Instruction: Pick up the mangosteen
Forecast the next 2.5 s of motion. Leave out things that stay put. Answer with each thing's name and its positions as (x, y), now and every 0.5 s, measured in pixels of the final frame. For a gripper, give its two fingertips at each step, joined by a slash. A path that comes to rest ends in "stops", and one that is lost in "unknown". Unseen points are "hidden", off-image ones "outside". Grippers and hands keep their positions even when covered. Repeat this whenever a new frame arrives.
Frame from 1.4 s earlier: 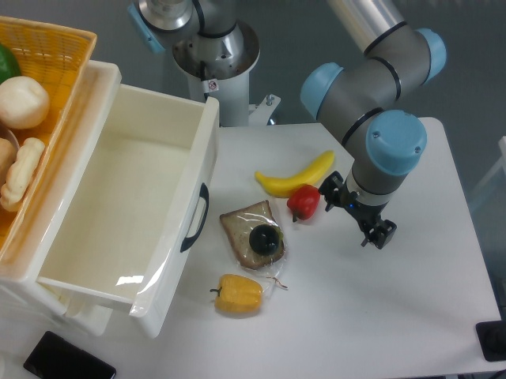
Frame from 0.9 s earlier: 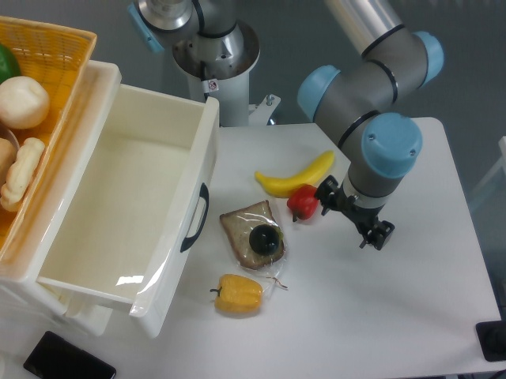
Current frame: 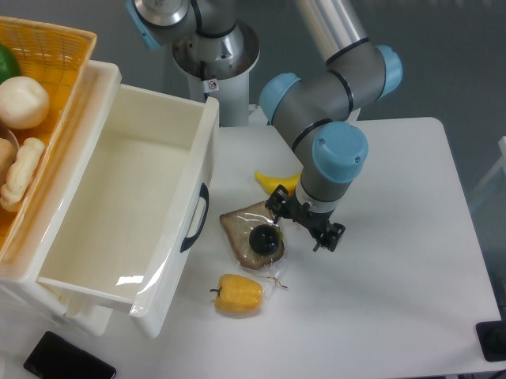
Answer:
dark round mangosteen: (265, 240) (265, 240) (265, 240) (270, 241) (275, 241) (305, 247)
gripper: (315, 245)/(278, 221) (300, 248)/(265, 223) (288, 248)/(255, 222) (279, 251)/(248, 225) (279, 243)/(266, 233) (303, 250)/(301, 248)

